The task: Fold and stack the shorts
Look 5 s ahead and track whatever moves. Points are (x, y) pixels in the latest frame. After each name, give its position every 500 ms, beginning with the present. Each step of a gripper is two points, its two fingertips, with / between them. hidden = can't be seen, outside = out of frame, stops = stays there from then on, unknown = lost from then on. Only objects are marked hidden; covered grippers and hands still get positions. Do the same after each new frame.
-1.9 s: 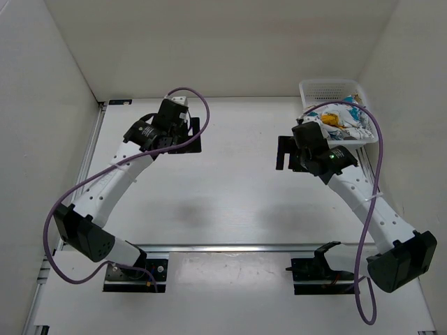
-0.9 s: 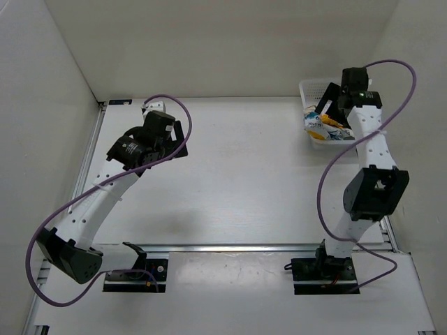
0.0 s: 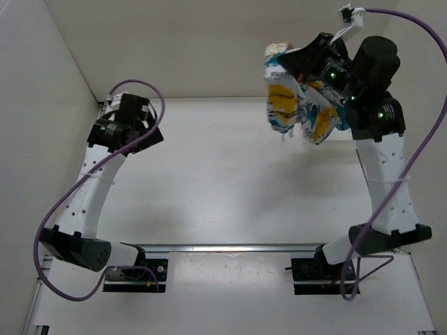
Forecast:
white, teal and yellow printed shorts: (304, 96) (235, 198) (234, 200) (231, 200) (212, 177) (218, 179) (233, 191) (233, 191) (224, 185) (182, 167) (172, 154)
robot's left gripper: (129, 150)/(153, 139) (120, 157)/(142, 144) (176, 209)/(197, 205) (200, 213)/(200, 213) (180, 150)/(180, 150) (212, 150)/(231, 147) (184, 184)/(204, 181) (194, 201)/(202, 200) (193, 156)/(193, 156) (179, 118)/(199, 111) (110, 123)/(133, 107)
robot's right gripper: (281, 56)/(281, 56) (251, 155)/(267, 157) (252, 182)/(269, 182) (237, 215)/(241, 215) (221, 146)/(221, 146) (259, 108)/(274, 111) (265, 182)/(281, 185) (241, 230)/(260, 230) (252, 210)/(252, 210) (249, 169)/(261, 169) (181, 216)/(198, 206)

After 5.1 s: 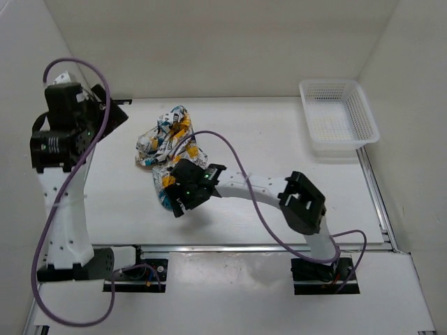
white, teal and yellow printed shorts: (172, 152) (172, 153) (201, 167) (210, 172) (211, 168) (198, 145) (207, 148) (214, 155) (219, 160) (221, 149) (223, 137)
robot's left gripper: (103, 130)/(126, 113) (112, 149)/(134, 133) (151, 174)/(151, 174) (173, 210)/(195, 203) (180, 208)/(195, 204) (169, 136)/(169, 136) (142, 122)/(151, 117) (156, 178)/(159, 176) (166, 193)/(178, 186) (173, 160)/(173, 160) (156, 130)/(156, 130)
robot's right gripper: (176, 215)/(193, 205) (180, 198)/(180, 198) (249, 184)/(253, 184) (260, 190)/(277, 196) (248, 191)/(256, 199) (251, 142)/(251, 142) (267, 141)/(267, 141) (272, 182)/(272, 182) (277, 187)/(277, 187) (281, 170)/(281, 170) (289, 147)/(289, 147)

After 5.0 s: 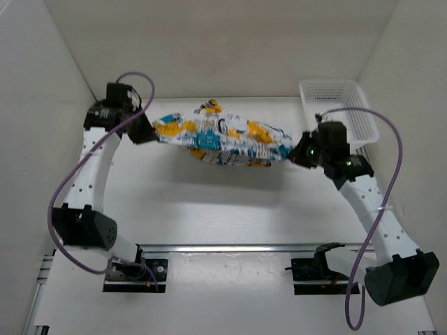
white, teal and yellow printed shorts: (223, 137) (232, 166) (232, 166) (234, 160) (237, 146) (237, 146) (234, 167) (235, 177) (235, 177) (235, 168) (226, 147)
robot's left gripper: (157, 138)/(157, 138) (158, 197)/(166, 193) (172, 202)/(180, 197) (179, 191)/(179, 191) (163, 126)/(163, 126) (162, 136)/(162, 136) (168, 184)/(168, 184) (167, 210)/(176, 206) (171, 218)/(180, 212) (177, 171)/(177, 171) (142, 109)/(142, 109)
robot's right gripper: (289, 156)/(289, 156) (293, 202)/(296, 203) (286, 205)/(294, 213) (289, 193)/(289, 193) (300, 134)/(300, 134) (299, 142)/(299, 142) (295, 202)/(295, 202) (298, 208)/(298, 208) (299, 207)/(299, 207) (301, 184)/(301, 184) (307, 137)/(307, 137)

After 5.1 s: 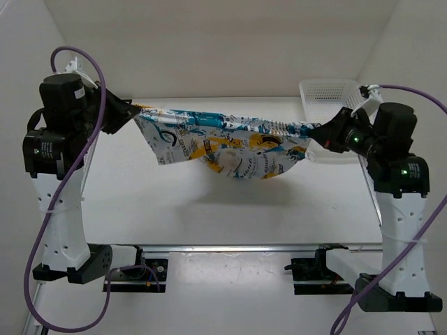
white, teal and yellow printed shorts: (223, 141) (222, 163) (226, 188) (225, 183) (214, 160) (220, 174) (225, 183) (226, 184) (227, 186) (228, 191) (228, 190)
robot's left gripper: (137, 108)/(137, 108) (76, 118)/(76, 118) (131, 95)/(131, 95) (162, 116)/(162, 116) (149, 100)/(149, 100) (171, 163)/(171, 163) (171, 213)/(188, 206) (175, 206)/(190, 198) (173, 206)/(186, 198) (162, 181)/(176, 174) (158, 193)/(171, 186)
robot's right gripper: (311, 131)/(311, 131) (342, 138)/(342, 138) (311, 127)/(311, 127) (281, 137)/(281, 137) (269, 117)/(269, 117) (286, 142)/(286, 142) (288, 176)/(307, 185) (290, 162)/(290, 162) (281, 186)/(283, 187) (286, 182)/(304, 189) (282, 190)/(300, 196)

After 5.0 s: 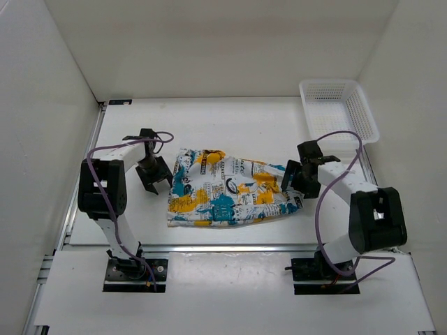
white, teal and yellow printed shorts: (228, 191) (228, 188) (232, 182) (214, 183) (215, 181) (237, 179) (235, 177) (223, 179) (220, 181) (217, 179) (217, 178)
robot's left gripper: (157, 193)/(170, 186) (165, 195)/(177, 189) (180, 202)/(193, 197) (176, 187)/(176, 187) (166, 191)/(175, 187) (171, 185)/(171, 185) (187, 184)/(187, 184) (192, 184)/(192, 184) (189, 184)/(189, 184) (171, 169)/(175, 167) (189, 174)/(191, 173)
robot's right gripper: (284, 190)/(304, 196) (287, 190)/(289, 190) (283, 157)/(284, 157) (253, 164)/(253, 164) (255, 163)/(256, 162) (293, 161)/(293, 161) (279, 145)/(279, 145) (224, 151)/(224, 151) (198, 159)/(212, 157) (225, 155)/(229, 155) (237, 185)/(237, 185)

